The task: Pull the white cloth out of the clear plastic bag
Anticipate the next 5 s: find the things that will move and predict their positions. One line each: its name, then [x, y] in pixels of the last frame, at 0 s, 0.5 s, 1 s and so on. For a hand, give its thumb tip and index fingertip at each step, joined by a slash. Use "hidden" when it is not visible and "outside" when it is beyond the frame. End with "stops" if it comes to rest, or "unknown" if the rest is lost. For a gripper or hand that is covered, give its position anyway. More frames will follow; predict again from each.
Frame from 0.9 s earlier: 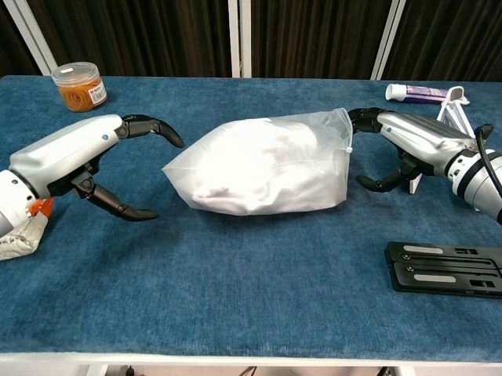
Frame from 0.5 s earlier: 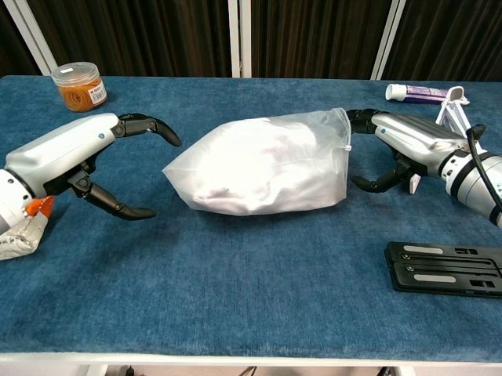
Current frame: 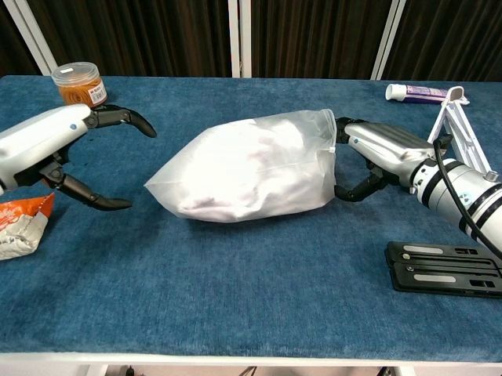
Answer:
clear plastic bag: [249, 168] [232, 171] [224, 169] [227, 168] [229, 170] [229, 172] [231, 172] [232, 171] [231, 168] [226, 161] [200, 150]
white cloth: [246, 170] [233, 172] [226, 171] [229, 171] [230, 172] [231, 175] [234, 175] [234, 174] [234, 171] [238, 162] [246, 144]
left robot hand: [130, 204]/[155, 136] [111, 202]/[136, 132] [112, 213]/[138, 145] [133, 215]/[162, 154] [141, 210]/[175, 161] [152, 214]/[184, 177] [160, 229]/[187, 194] [183, 234]/[209, 202] [174, 216]/[181, 205] [146, 189]/[150, 186] [98, 165]/[101, 161]
right robot hand: [333, 189]/[324, 140] [315, 190]/[311, 152] [312, 173]/[312, 154] [314, 171]/[314, 153] [313, 170]/[314, 152] [313, 168]/[315, 151] [315, 164]/[319, 148] [316, 163]/[320, 147] [315, 163]/[318, 147] [323, 153]/[328, 136] [367, 121]/[371, 100]

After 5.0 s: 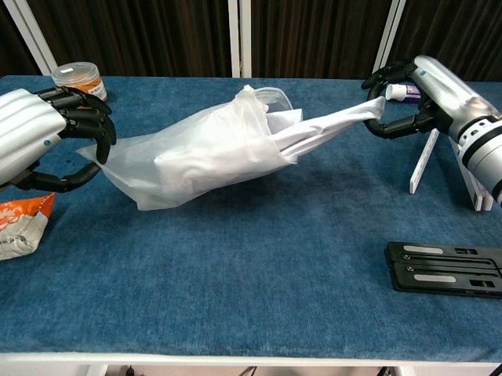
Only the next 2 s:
clear plastic bag: [200, 150] [137, 141] [119, 137] [115, 144] [110, 166]
white cloth: [246, 144] [292, 110] [375, 139] [387, 168] [384, 171]
left robot hand: [98, 165]/[101, 161] [29, 138]/[31, 132] [0, 128]/[1, 122] outside outside
right robot hand: [367, 121]/[371, 100] [451, 70]/[457, 45] outside outside outside

